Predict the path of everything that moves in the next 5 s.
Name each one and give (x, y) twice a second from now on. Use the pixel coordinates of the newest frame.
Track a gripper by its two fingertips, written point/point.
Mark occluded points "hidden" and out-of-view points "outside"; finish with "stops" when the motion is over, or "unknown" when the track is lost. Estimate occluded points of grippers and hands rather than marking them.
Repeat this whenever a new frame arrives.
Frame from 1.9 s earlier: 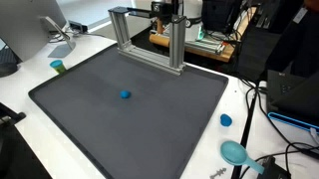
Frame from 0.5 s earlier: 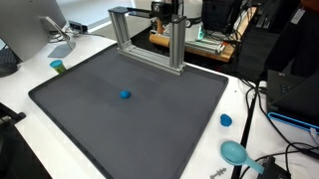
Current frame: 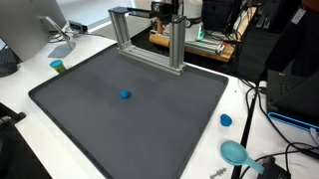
gripper: outside outside outside outside outside/(164, 1) (149, 4)/(165, 6) (149, 6)/(165, 9) (150, 6)/(164, 9) (151, 9)/(166, 12) (153, 12)/(164, 13) (153, 12)/(163, 13)

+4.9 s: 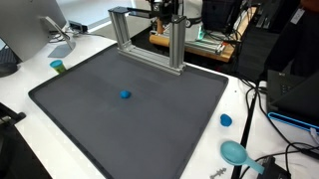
wooden roller with black grip block: (161, 28) (161, 28) (160, 28) (160, 28) (160, 28) (160, 28) (156, 28) (145, 29) (131, 35) (122, 44) (120, 60)
gripper: (153, 12)/(164, 13) (153, 12)/(163, 13) (155, 9)/(166, 13) (154, 10)/(163, 13) (154, 11)/(167, 12) (154, 11)/(162, 12) (152, 11)/(161, 11) (140, 5)/(149, 6) (122, 11)/(130, 13) (116, 20)/(123, 22) (113, 43)/(120, 47)

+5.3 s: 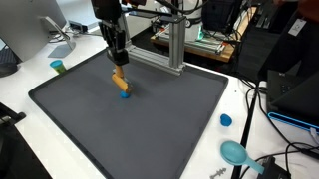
wooden roller with black grip block: (120, 72) (120, 75) (120, 77) (119, 79) (120, 81) (120, 81) (119, 83) (116, 85) (114, 86) (112, 90) (111, 89)
blue play dough: (125, 94) (125, 94) (125, 95) (124, 95) (124, 95) (124, 96) (123, 96) (122, 97) (121, 97) (120, 99) (116, 103)
gripper: (113, 54)/(119, 58) (113, 58)/(119, 63) (113, 63)/(119, 67) (113, 64)/(119, 69) (114, 65)/(119, 69) (113, 66)/(118, 71) (112, 67)/(118, 71) (110, 68)/(116, 73) (109, 69)/(116, 73) (107, 76)/(115, 79) (103, 75)/(111, 79)

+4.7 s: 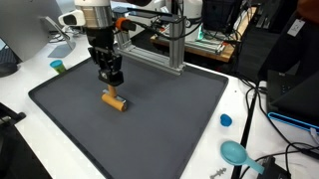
wooden roller with black grip block: (113, 91) (109, 87) (112, 82) (117, 80) (116, 80) (115, 80) (120, 80) (116, 80) (112, 78) (113, 79) (115, 81)
blue play dough: (119, 101) (114, 105) (117, 101) (121, 97) stops
gripper: (106, 76)/(114, 79) (98, 70)/(107, 73) (106, 66)/(114, 69) (111, 65)/(118, 68) (109, 65)/(115, 69) (110, 64)/(116, 69) (113, 67)/(120, 69) (109, 67)/(116, 70) (105, 61)/(112, 65) (105, 63)/(112, 67) (109, 66)/(116, 70)

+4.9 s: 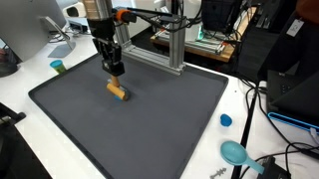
wooden roller with black grip block: (115, 81) (115, 81) (114, 82) (112, 85) (110, 86) (113, 80) (116, 75) (119, 73) (121, 75) (124, 76) (128, 66)
gripper: (109, 66)/(115, 70) (109, 66)/(115, 70) (108, 67)/(114, 71) (106, 69)/(112, 74) (102, 74)/(107, 78) (104, 72)/(112, 76) (111, 55)/(120, 58) (113, 59)/(121, 62) (113, 65)/(120, 68) (115, 63)/(121, 66) (117, 62)/(124, 66)

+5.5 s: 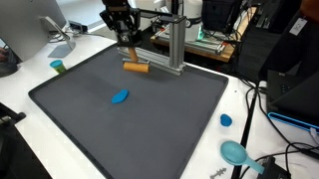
wooden roller with black grip block: (133, 54) (144, 37) (132, 35) (119, 34) (103, 41) (99, 48) (103, 53) (106, 58) (108, 69) (110, 75) (112, 78)
gripper: (124, 40)/(134, 40) (132, 22)/(145, 19) (132, 26)/(144, 23) (108, 19)/(121, 15) (84, 28)/(99, 25) (88, 39)/(101, 34) (90, 42)/(100, 37) (94, 45)/(104, 39) (94, 61)/(103, 55) (99, 65)/(108, 59) (103, 70)/(111, 64)

